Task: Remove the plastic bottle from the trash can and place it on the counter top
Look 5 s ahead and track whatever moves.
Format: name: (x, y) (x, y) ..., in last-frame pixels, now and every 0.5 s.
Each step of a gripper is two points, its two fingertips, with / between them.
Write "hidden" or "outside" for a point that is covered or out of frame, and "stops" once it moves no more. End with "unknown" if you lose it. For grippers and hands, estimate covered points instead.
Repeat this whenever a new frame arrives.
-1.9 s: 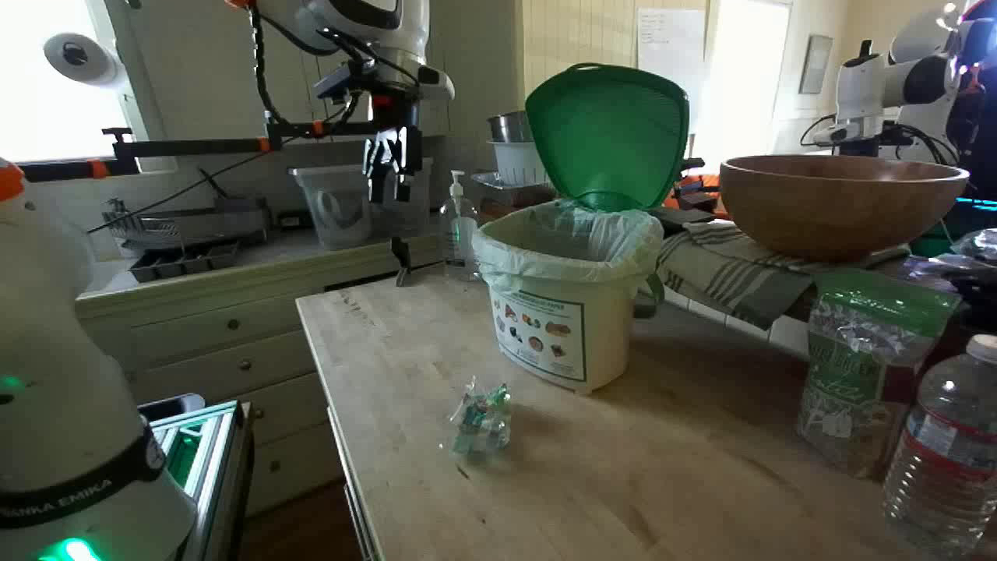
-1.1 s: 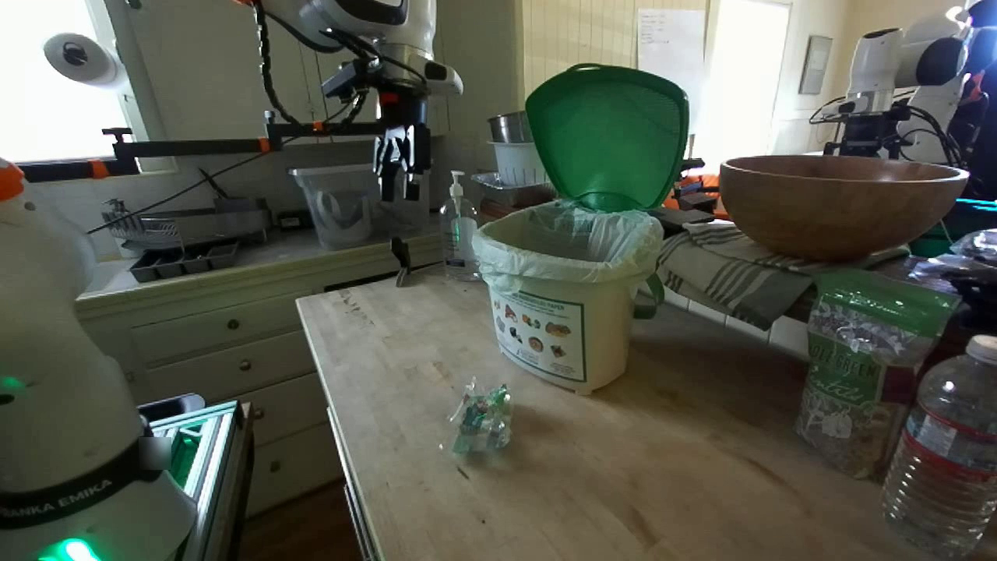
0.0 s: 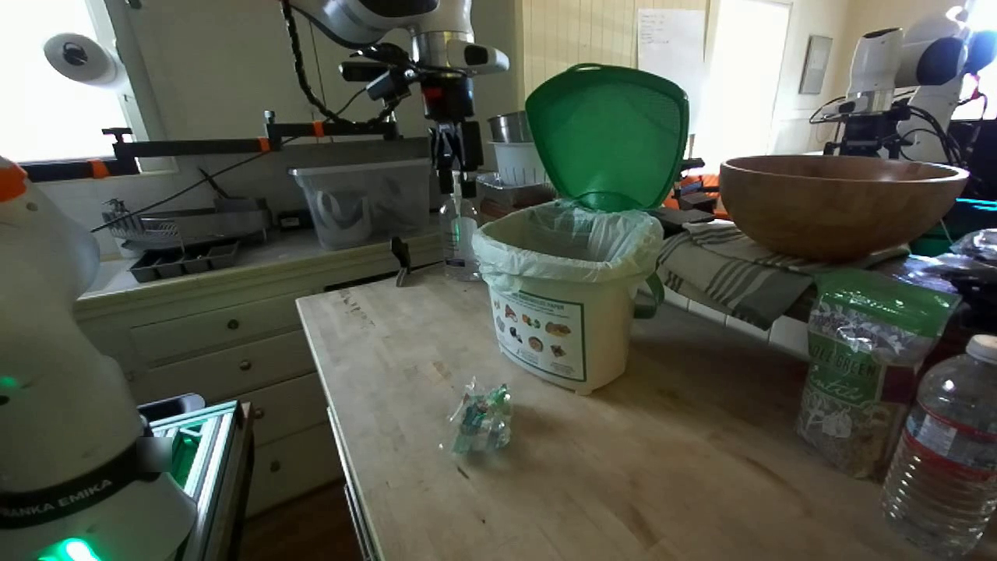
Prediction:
gripper: (470, 197)/(449, 194) (488, 199)/(478, 190) (511, 210)/(514, 192) (510, 225)/(526, 204) (520, 237)/(542, 211) (518, 249)/(542, 222) (524, 234)/(548, 204) (504, 230)/(531, 202) (497, 244)/(525, 217) (490, 253)/(519, 227) (497, 273)/(516, 254)

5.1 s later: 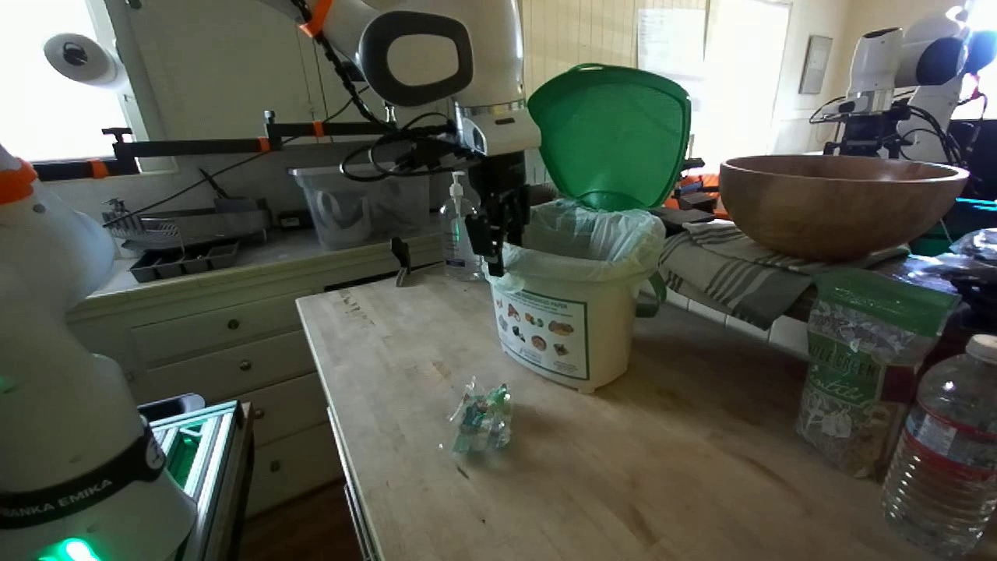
white trash can with green liner: (569, 295) (539, 284) (525, 287) (519, 292) (515, 296) stops
green trash can lid: (612, 136) (555, 137) (530, 138) (504, 142) (477, 147) (458, 150) (454, 151) (453, 151) (455, 150) (458, 147) (461, 145)
gripper: (498, 275)/(516, 257) (501, 278)/(506, 271) (490, 285)/(494, 280) (503, 290)/(504, 285) (521, 294)/(517, 289) (537, 290)/(531, 286) (550, 291)/(542, 288) (553, 291)/(545, 287) (566, 288)/(545, 281) (584, 270)/(542, 260) (572, 236)/(531, 231)

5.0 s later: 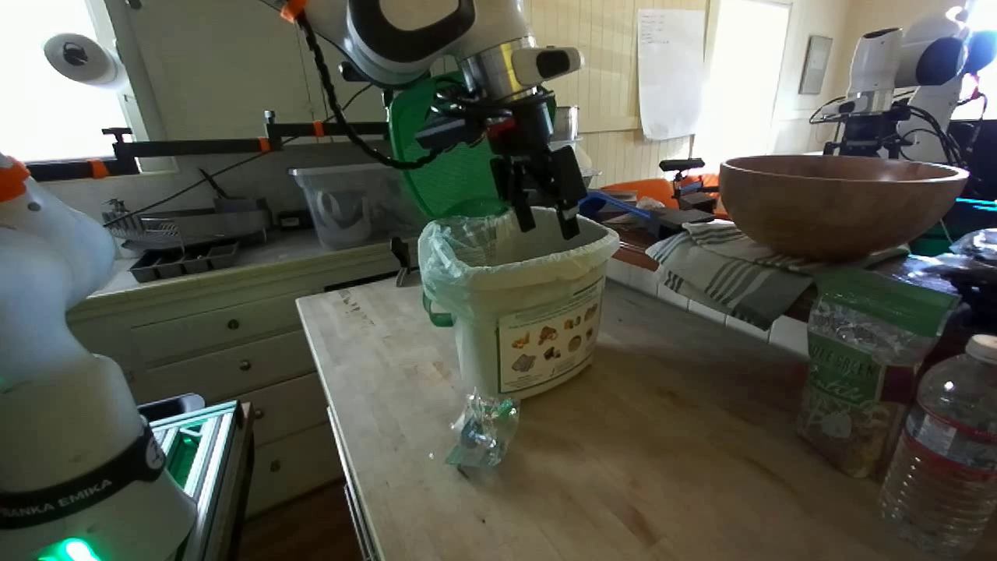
white trash can with green liner: (519, 302) (513, 300) (507, 298) (505, 297) (503, 296) (501, 295) (499, 295) stops
green trash can lid: (461, 145) (472, 144) stops
gripper: (572, 236)/(531, 231) (559, 234)/(525, 223) (563, 243)/(537, 222) (563, 249)/(543, 222) (561, 214)/(540, 190) (543, 174)/(522, 146) (530, 169)/(507, 134) (509, 158)/(492, 132) (486, 130)/(484, 126) (475, 116)/(475, 115) (470, 115)/(470, 115)

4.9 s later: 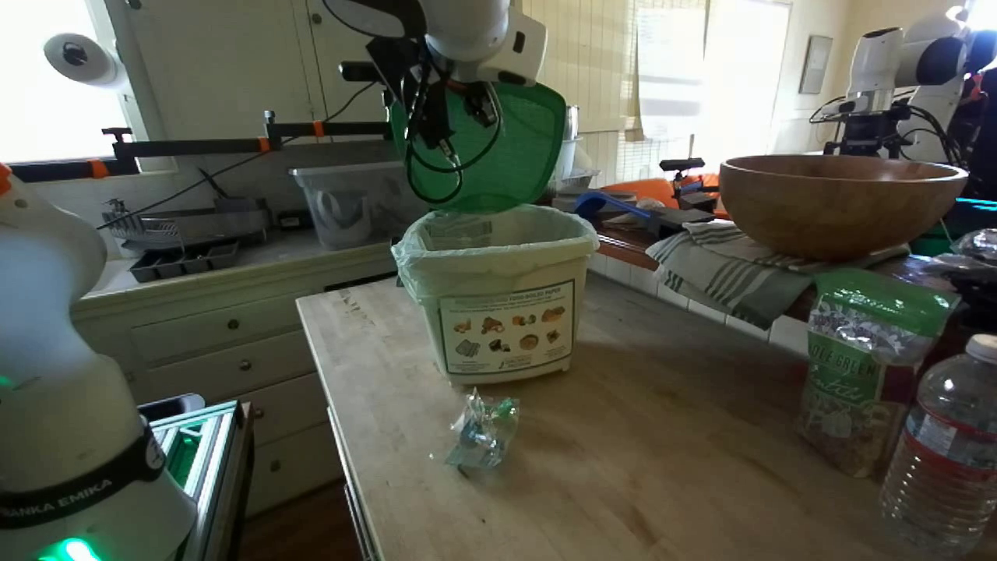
green trash can lid: (478, 143) (478, 144) (478, 145) (478, 152) (481, 231) hidden hidden hidden hidden hidden hidden
gripper: (470, 113)/(470, 112) (471, 121)/(470, 120) (472, 122)/(472, 122) (470, 109)/(470, 109) (464, 88)/(464, 87) (468, 83)/(468, 83) (483, 88)/(483, 87) (511, 122)/(498, 100) (510, 168)/(501, 133) (510, 219)/(508, 186) (518, 259)/(513, 229)

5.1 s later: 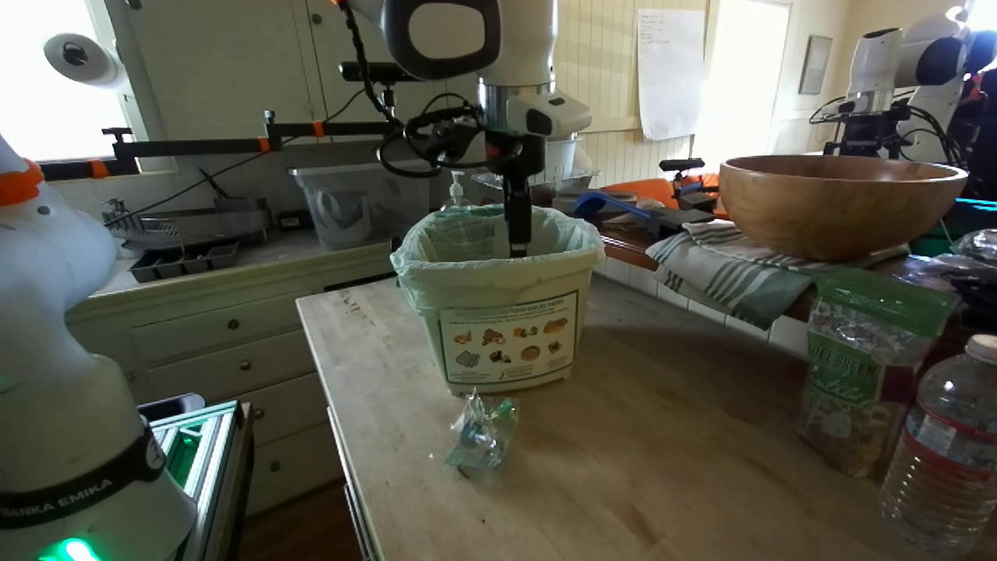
gripper: (519, 263)/(513, 233) (533, 277)/(522, 251) (538, 278)/(524, 254) (533, 285)/(518, 263) (538, 294)/(527, 279) (534, 279)/(531, 276) (532, 245)/(532, 244) (531, 259)/(526, 251) (538, 291)/(525, 271) (536, 310)/(523, 288) (539, 305)/(532, 293)

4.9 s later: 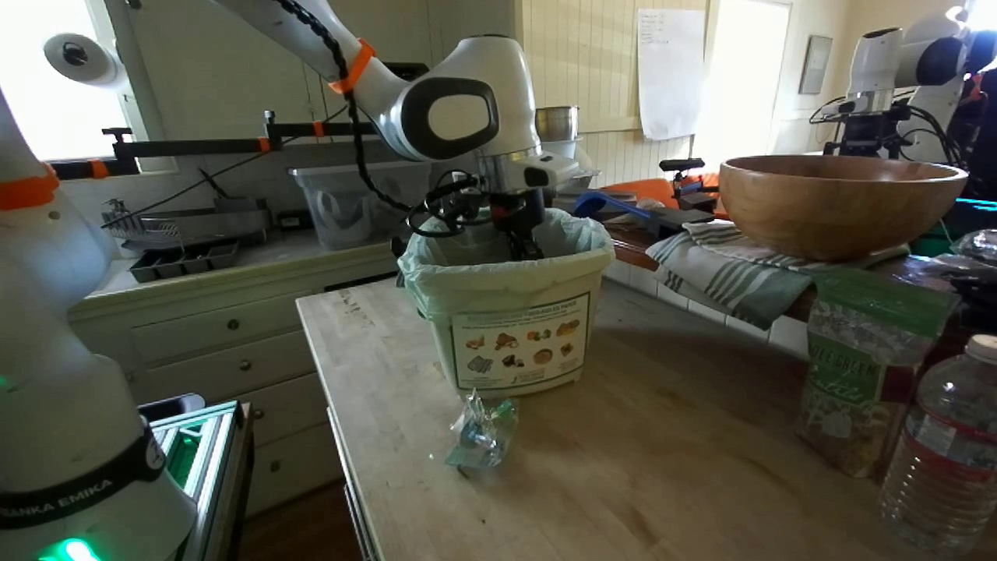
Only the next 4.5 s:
empty clear plastic bottle: hidden hidden hidden (522, 193) (519, 177) (535, 221) (549, 283) (570, 352) (609, 401) (664, 453)
gripper: (538, 308)/(529, 293) (541, 285)/(539, 283) (536, 239)/(536, 238) (528, 183)/(528, 182) (529, 162)/(528, 161) (547, 190)/(546, 189) (562, 276)/(562, 274) (575, 352)/(574, 350) (604, 387)/(599, 366) (619, 382)/(605, 330)

